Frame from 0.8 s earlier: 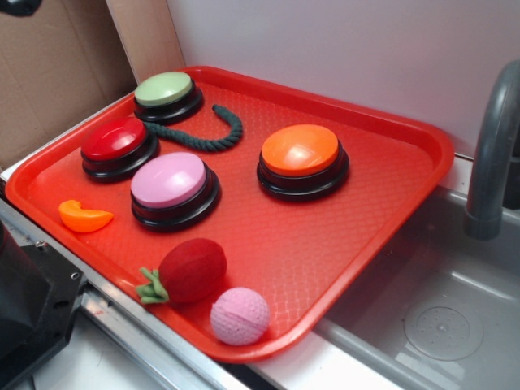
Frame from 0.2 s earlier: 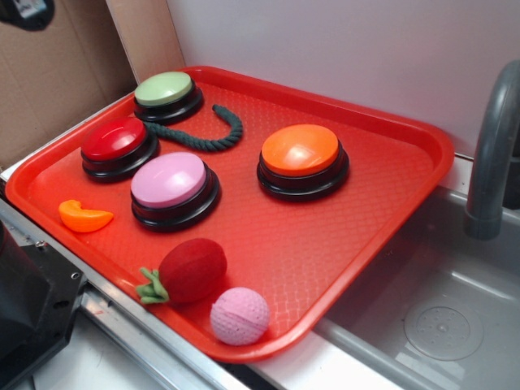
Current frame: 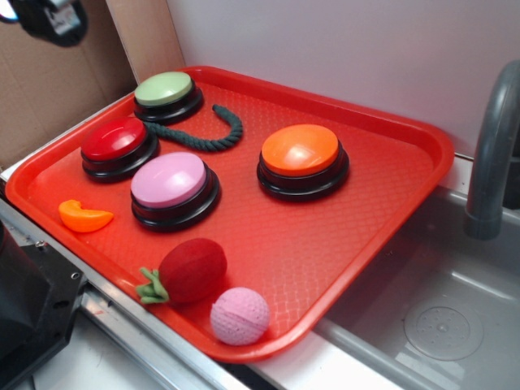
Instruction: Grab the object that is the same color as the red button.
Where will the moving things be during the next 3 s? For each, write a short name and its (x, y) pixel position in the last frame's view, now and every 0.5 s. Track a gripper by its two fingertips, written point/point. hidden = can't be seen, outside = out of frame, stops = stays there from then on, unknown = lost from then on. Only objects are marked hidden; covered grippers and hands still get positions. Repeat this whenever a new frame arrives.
red plush strawberry: (188, 273) (188, 273) (188, 273) (188, 273) (188, 272) (189, 271) (159, 182)
robot's right gripper: (27, 25)/(70, 42) (96, 123)/(151, 138) (145, 218)/(204, 229) (184, 251)/(244, 262) (204, 264)/(248, 270) (215, 268)/(248, 272) (187, 177)/(217, 185)

